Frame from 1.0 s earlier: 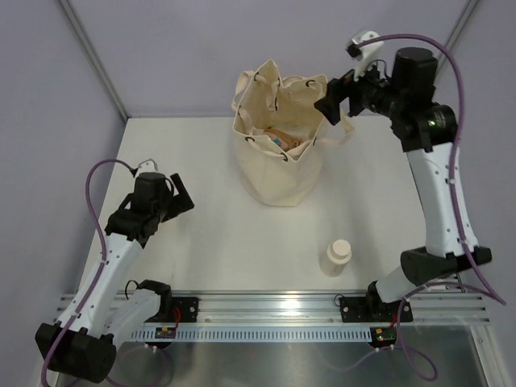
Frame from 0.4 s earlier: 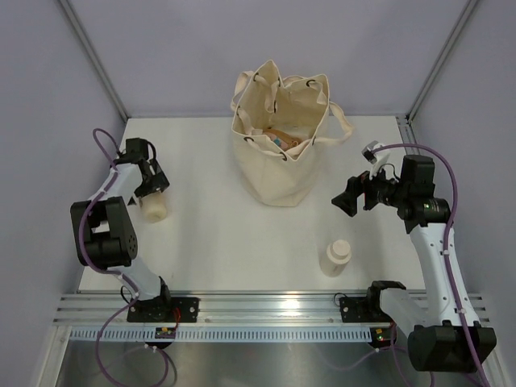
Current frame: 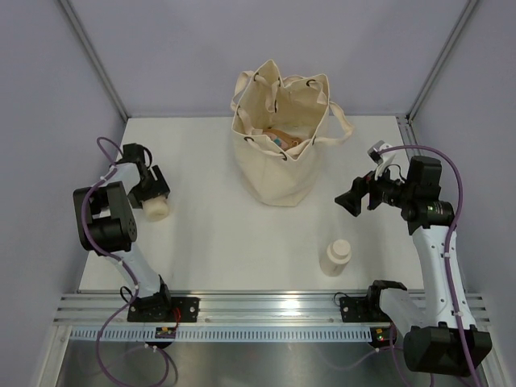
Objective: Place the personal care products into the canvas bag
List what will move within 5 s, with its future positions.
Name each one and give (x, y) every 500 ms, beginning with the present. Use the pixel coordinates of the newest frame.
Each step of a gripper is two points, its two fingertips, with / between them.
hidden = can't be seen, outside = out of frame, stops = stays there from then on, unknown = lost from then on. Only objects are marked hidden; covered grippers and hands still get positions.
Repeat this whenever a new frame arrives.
cream pump bottle: (152, 201) (173, 177) (219, 144) (261, 91) (285, 127) hidden hidden hidden hidden hidden hidden
cream bottle with wide cap: (335, 258) (335, 258) (335, 258) (335, 258) (335, 258) (335, 258) (335, 258) (335, 256) (332, 254) (318, 240) (286, 154)
robot's left gripper: (145, 206)/(165, 197) (173, 178)/(187, 166) (218, 147)/(232, 145) (261, 82)/(281, 84) (273, 135)/(294, 143) (272, 106)/(296, 118) (199, 143)/(227, 159) (186, 204)/(212, 212) (187, 216)/(211, 221) stops
robot's right gripper: (336, 198)/(355, 183) (345, 195)/(365, 182) (348, 195)/(368, 183) (347, 195)/(366, 183) (345, 200)/(362, 187) (329, 227)/(340, 205) (330, 257)/(336, 230) (338, 268)/(340, 244) (334, 265)/(336, 244) (323, 251)/(324, 228) (292, 169)/(298, 143)

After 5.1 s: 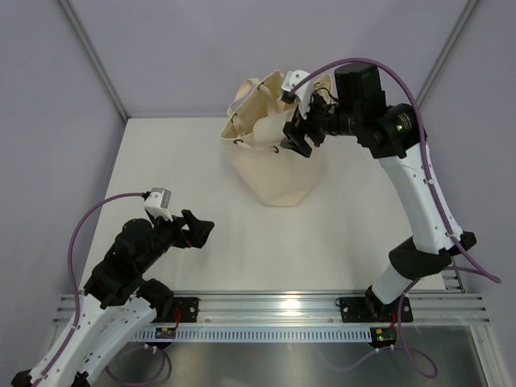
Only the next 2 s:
robot's right gripper: (281, 143)/(292, 117) (281, 140)/(298, 119) (325, 101)/(353, 78) (369, 173)/(400, 171) (367, 185)/(397, 188)

